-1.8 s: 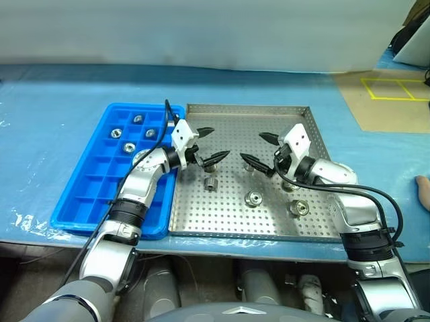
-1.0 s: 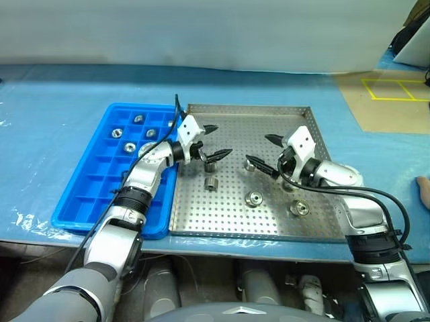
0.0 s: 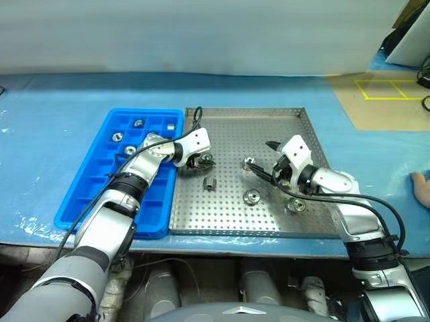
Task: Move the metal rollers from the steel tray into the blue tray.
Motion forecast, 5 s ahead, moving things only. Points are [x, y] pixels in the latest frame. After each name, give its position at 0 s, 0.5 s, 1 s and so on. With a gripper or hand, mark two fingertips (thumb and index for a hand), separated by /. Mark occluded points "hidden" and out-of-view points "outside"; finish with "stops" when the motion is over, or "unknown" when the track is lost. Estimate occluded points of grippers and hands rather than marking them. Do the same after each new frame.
metal roller: [206, 160] hidden hidden hidden hidden [106, 165] [100, 168] [92, 172] [87, 175] [91, 172] hidden
metal roller: [210, 183] [216, 183] [223, 184] [228, 184] [228, 184] [217, 184] [210, 184] [205, 184] [201, 184] [201, 149] [163, 126]
metal roller: [249, 164] hidden hidden hidden hidden [254, 166] [249, 165] [244, 163] [239, 162] [243, 163] hidden
metal roller: [252, 197] [259, 200] [265, 202] [271, 204] [271, 204] [260, 201] [253, 199] [248, 197] [244, 196] [247, 197] [261, 202]
metal roller: [287, 182] hidden hidden hidden hidden [296, 186] [290, 184] [284, 181] [279, 179] [283, 181] [302, 189]
metal roller: [296, 205] hidden hidden hidden hidden [302, 206] [298, 203] [292, 199] [287, 197] [289, 199] hidden
blue compartment tray: [126, 170] [134, 166] [142, 162] [148, 159] [148, 159] [134, 164] [125, 168] [117, 171] [112, 174] [116, 172] [135, 164]
left gripper: [209, 154]/[216, 164] [170, 143]/[179, 148] [131, 133]/[143, 133] [98, 132]/[114, 127] [116, 131]/[139, 127] [190, 135]/[205, 145] [206, 148]/[216, 164] [205, 162]/[211, 182] [204, 174]/[206, 194] [204, 143]/[209, 153] [162, 120]/[171, 125]
right gripper: [265, 143]/[247, 163] [240, 140]/[226, 163] [215, 137]/[205, 162] [195, 135]/[187, 162] [202, 134]/[193, 160] [249, 131]/[231, 152] [259, 133]/[240, 153] [257, 136]/[238, 156] [256, 139]/[237, 158] [242, 128]/[224, 148] [202, 122]/[189, 144]
human hand: [413, 173]/[429, 169] outside outside outside outside [424, 184]/[429, 181] [417, 178]/[427, 174] [407, 171]/[423, 166] [400, 164]/[419, 159] [406, 168]/[425, 163] outside

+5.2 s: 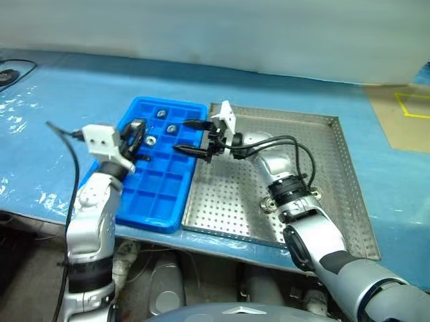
metal roller: hidden hidden [140, 146] [110, 158] [85, 175] [54, 198] [48, 203] [84, 177] hidden [125, 150] [119, 153]
metal roller: [137, 126] hidden hidden [92, 197] [70, 218] [45, 247] [40, 252] [70, 220] hidden [101, 185] [96, 189]
metal roller: hidden hidden hidden [257, 167] [239, 162] [219, 160] [211, 155] [165, 131] [138, 151] [132, 166] [154, 150]
metal roller: [269, 205] hidden hidden [261, 201] [243, 195] [224, 192] [221, 192] [244, 197] [268, 205] [273, 207] [270, 204]
metal roller: [312, 194] [323, 200] [329, 205] [298, 188] [279, 178] [255, 170] [251, 169] [279, 180] [312, 194] [318, 197] hidden
metal roller: hidden [326, 221] [332, 226] [303, 209] [286, 196] [263, 187] [260, 185] [285, 198] [316, 214] [322, 217] hidden
blue compartment tray: [146, 160] [157, 157] [165, 154] [134, 162] [110, 173] [81, 193] [75, 197] [109, 176] [143, 161] [150, 158] [144, 160]
left gripper: [134, 120]/[145, 123] [114, 144]/[133, 143] [107, 161]/[134, 156] [185, 119]/[203, 128] [224, 129]/[239, 144] [224, 143]/[235, 155] [220, 142]/[228, 151] [163, 117]/[176, 121] [133, 136]/[149, 138] [126, 151]/[144, 150] [146, 137]/[168, 139]
right gripper: [182, 123]/[172, 147] [176, 131]/[169, 156] [180, 134]/[173, 159] [243, 131]/[226, 150] [271, 141]/[249, 158] [284, 148]/[259, 165] [270, 142]/[247, 159] [228, 136]/[213, 158] [193, 140]/[185, 165] [187, 141]/[180, 167] [215, 140]/[203, 163]
human hand: outside outside outside outside [397, 163]/[417, 158] [361, 141]/[377, 134] [354, 136]/[371, 128] [398, 164]/[417, 160] outside outside outside

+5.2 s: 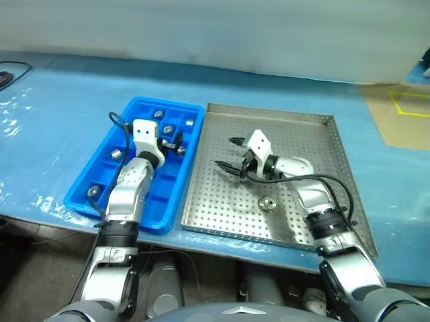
metal roller: [116, 154] [105, 160] [104, 161] hidden hidden [145, 143] [153, 140] [155, 139] [146, 140] [84, 170] [66, 184]
metal roller: [93, 191] [83, 199] [82, 200] hidden hidden hidden [128, 170] [132, 168] hidden [73, 205] [48, 230]
metal roller: [165, 142] [201, 133] [216, 130] [195, 130] [167, 136] [158, 145] [159, 152] [160, 162] [152, 164] [98, 192] [81, 205]
metal roller: [268, 203] [259, 200] [259, 200] [263, 202] [268, 205] hidden hidden hidden hidden [249, 198] [230, 192]
metal roller: hidden hidden [295, 187] [303, 190] [320, 199] [336, 211] [343, 217] [344, 218] [330, 206] [288, 183] [264, 172]
metal roller: hidden [300, 207] [300, 207] [308, 211] [323, 221] [337, 233] [343, 239] [344, 240] [334, 229] [286, 197] [270, 189]
blue compartment tray: [140, 161] [130, 166] [128, 166] [135, 164] [152, 158] [171, 154] [178, 152] [180, 152] [167, 153] [119, 168] [92, 182]
left gripper: [157, 129]/[181, 132] [201, 122]/[217, 121] [221, 120]/[231, 117] [179, 109]/[193, 103] [127, 117]/[150, 113] [110, 150]/[144, 153] [110, 161]/[144, 163] [119, 159]/[152, 163] [160, 139]/[187, 148] [217, 144]/[232, 161] [235, 169]/[242, 193]
right gripper: [228, 140]/[214, 161] [222, 133]/[207, 151] [214, 130]/[202, 142] [191, 127]/[183, 136] [163, 129]/[157, 138] [152, 138]/[146, 150] [151, 141]/[144, 155] [153, 140]/[146, 158] [174, 118]/[163, 139] [265, 126]/[242, 138] [289, 129]/[262, 140]
human hand: outside [425, 185]/[429, 182] [424, 184]/[429, 181] outside outside outside outside outside outside [400, 166]/[421, 161] [374, 149]/[393, 143]

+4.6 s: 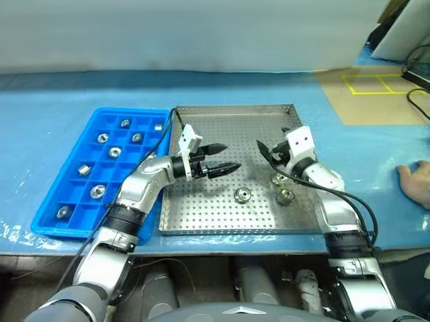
metal roller: [84, 170] [61, 188] [56, 193] hidden hidden hidden [101, 160] [85, 171] [57, 193] [38, 212] [34, 219]
metal roller: [64, 212] [44, 235] [40, 241] [79, 204] [97, 188] [100, 184] [88, 192] [65, 213] [42, 242] [27, 265] [25, 274]
metal roller: [98, 192] [77, 209] [73, 213] hidden hidden hidden [113, 182] [99, 193] [75, 214] [60, 232] [57, 238]
metal roller: [243, 195] [227, 191] [221, 178] [168, 155] [151, 150] [158, 156] hidden [118, 177] [103, 188] [87, 200] [84, 205]
metal roller: [279, 178] [261, 170] [257, 168] [296, 187] [313, 195] [316, 196] [302, 190] [281, 179] [260, 170] [245, 165] [243, 164]
metal roller: [286, 197] [267, 187] [263, 185] hidden hidden [320, 217] [306, 210] [286, 198] [267, 188] [254, 182] [253, 180]
blue compartment tray: [110, 171] [87, 184] [82, 188] [126, 169] [145, 160] [148, 157] [136, 162] [111, 172] [83, 189] [64, 205] [60, 211]
left gripper: [228, 146]/[241, 164] [236, 175]/[242, 201] [232, 174]/[236, 187] [171, 148]/[182, 154] [146, 141]/[165, 144] [148, 146]/[171, 150] [186, 131]/[208, 142] [226, 129]/[244, 145] [247, 138]/[263, 156] [251, 144]/[267, 163] [241, 150]/[254, 168]
right gripper: [282, 129]/[257, 140] [290, 129]/[263, 140] [281, 120]/[254, 132] [222, 113]/[203, 130] [200, 112]/[184, 132] [201, 117]/[186, 136] [236, 118]/[217, 134] [295, 123]/[268, 134] [337, 133]/[305, 142] [344, 140]/[310, 150] [322, 139]/[292, 150]
human hand: [400, 166]/[421, 161] [368, 145]/[386, 138] [361, 141]/[379, 134] outside outside outside [423, 183]/[429, 179] [402, 167]/[416, 162] [368, 144]/[385, 136] [343, 129]/[359, 120] [337, 125]/[351, 115]

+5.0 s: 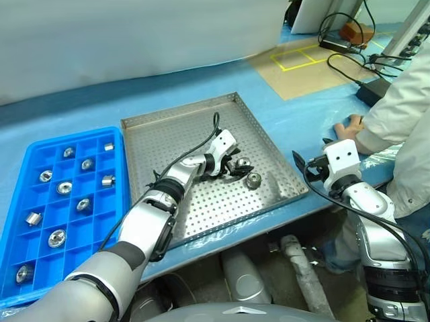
metal roller: [34, 219] [37, 217] [87, 174] [140, 147] [129, 148] [129, 148] [121, 151] [112, 154] [102, 159] [99, 161] [95, 163]
metal roller: [25, 274] [28, 271] [68, 219] hidden hidden hidden hidden hidden [86, 200] [83, 202] [80, 204]
metal roller: [57, 238] [60, 236] [101, 197] hidden [137, 172] [137, 172] [132, 173] [126, 175] [118, 180] [115, 181] [112, 182]
metal roller: [84, 205] [87, 203] hidden [175, 158] [165, 158] [165, 158] [158, 158] [150, 157] [142, 160] [139, 161] [136, 162]
metal roller: [243, 164] [232, 151] [181, 119] [155, 160] [150, 174] [144, 186] hidden hidden hidden hidden hidden
metal roller: [253, 180] [259, 181] [294, 199] [339, 226] [328, 223] [327, 222] [316, 214] [306, 205] [297, 199] [297, 176] [296, 153]
blue compartment tray: [60, 211] [63, 209] [112, 174] [165, 157] [154, 158] [154, 158] [145, 158] [136, 158] [126, 160] [122, 162] [119, 164]
left gripper: [241, 150]/[254, 168] [232, 144]/[243, 154] [179, 111]/[193, 117] [152, 154]/[166, 160] [144, 168]/[160, 176] [138, 179]/[156, 187] [168, 170]/[184, 182] [198, 160]/[212, 177] [227, 152]/[239, 173] [229, 153]/[240, 175] [231, 155]/[241, 176]
right gripper: [322, 139]/[292, 150] [300, 131]/[274, 145] [222, 136]/[210, 158] [178, 132]/[171, 158] [176, 139]/[170, 164] [177, 140]/[171, 166] [209, 140]/[199, 163] [241, 140]/[226, 160] [276, 146]/[258, 163] [277, 147]/[259, 164] [279, 149]/[260, 166]
human hand: [337, 125]/[351, 115] [340, 126]/[355, 117] [402, 162]/[422, 158] outside outside outside outside outside [334, 168]/[327, 155] [321, 157]/[311, 147] [308, 147]/[295, 139]

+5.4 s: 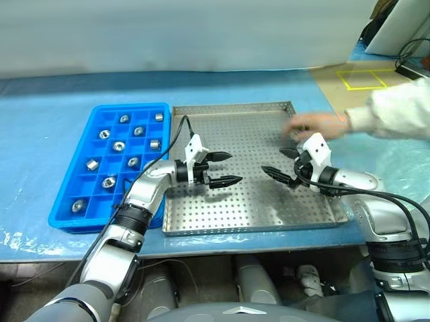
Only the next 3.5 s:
metal roller: [92, 165] [101, 160] [112, 154] [120, 150] [126, 146] [133, 143] [128, 145] [115, 150]
metal roller: [78, 206] [85, 199] [95, 191] [100, 186] hidden hidden hidden [97, 187]
metal roller: [109, 182] [116, 178] [126, 173] [133, 168] [138, 166] [143, 163] hidden hidden
metal roller: [133, 162] hidden hidden hidden hidden [171, 149] hidden hidden
metal roller: hidden hidden hidden [147, 192] [150, 188] [154, 184] [151, 186] [142, 193]
metal roller: [296, 134] [263, 139] [251, 149] [237, 158] [210, 161] [184, 163] [176, 170] [168, 174]
blue compartment tray: [116, 165] [124, 161] [135, 157] [143, 154] [150, 152] [157, 150] [152, 151] [138, 154]
left gripper: [232, 156]/[243, 178] [218, 155]/[230, 176] [201, 153]/[215, 173] [186, 154]/[202, 173] [166, 160]/[184, 177] [146, 165]/[167, 182] [164, 156]/[184, 174] [191, 142]/[209, 160]
right gripper: [279, 150]/[261, 167] [265, 151]/[249, 166] [247, 151]/[235, 165] [230, 153]/[223, 163] [202, 156]/[197, 168] [174, 158]/[170, 172] [202, 145]/[193, 161] [251, 131]/[233, 146]
human hand: [297, 139]/[283, 133] [323, 156]/[310, 138] [382, 182]/[373, 161] [421, 207]/[410, 184] outside outside outside [426, 212]/[419, 203]

